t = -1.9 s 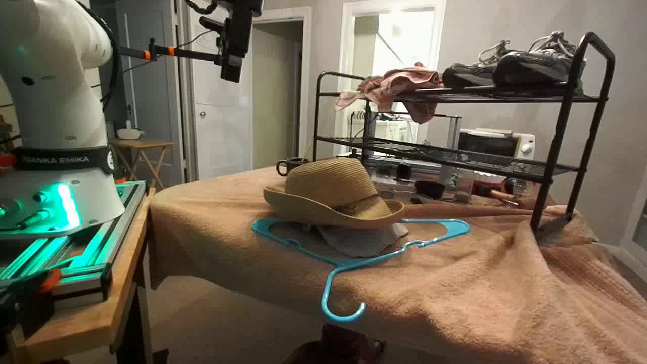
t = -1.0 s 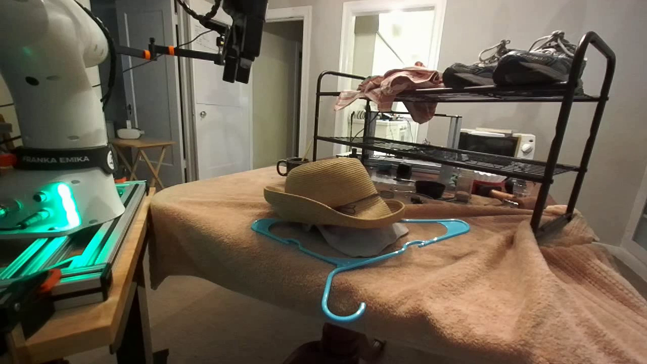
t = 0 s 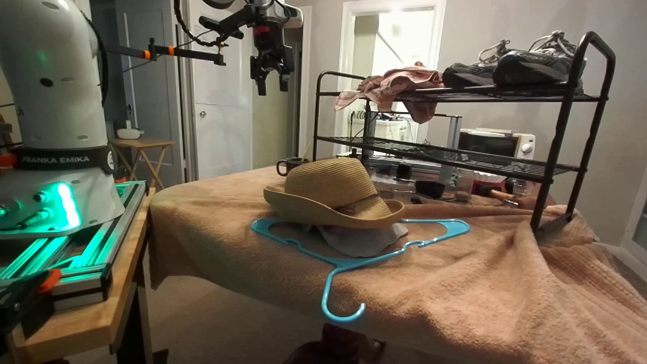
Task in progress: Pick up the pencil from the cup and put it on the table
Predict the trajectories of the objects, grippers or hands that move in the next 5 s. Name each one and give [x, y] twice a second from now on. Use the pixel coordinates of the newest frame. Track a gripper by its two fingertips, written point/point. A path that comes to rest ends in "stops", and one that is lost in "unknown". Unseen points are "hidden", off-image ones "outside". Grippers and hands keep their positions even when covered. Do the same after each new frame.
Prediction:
gripper: [284, 92]/[263, 96] [284, 91]/[264, 96] [285, 102]/[269, 107] [299, 110]/[285, 113] [304, 116]/[289, 118] [305, 119]/[290, 121] [308, 129]/[294, 129] [312, 135]/[300, 134] [313, 140]/[304, 139] [312, 144]/[307, 143] [310, 144]/[307, 144]

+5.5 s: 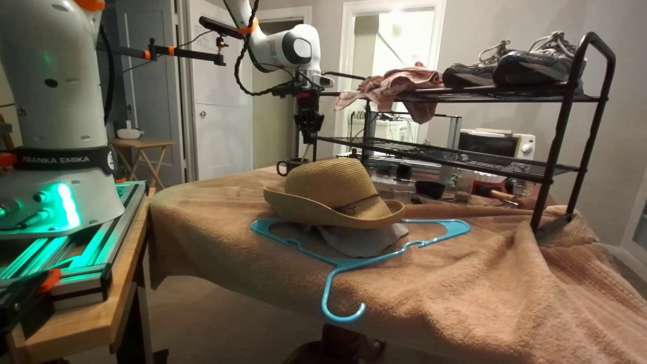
yellow pencil: [301, 161] [302, 158] [302, 155] [301, 147] [298, 137] [279, 145] [260, 157] [260, 172] [265, 180] [270, 186] [275, 192]
gripper: [312, 144]/[307, 143] [313, 142]/[311, 142] [313, 141]/[312, 140] [317, 118]/[316, 118] [319, 107]/[318, 107] [303, 129]/[303, 129] [287, 148]/[286, 148] [286, 162]/[286, 162] [298, 177]/[298, 177] [316, 183]/[314, 181] [336, 160]/[328, 157]

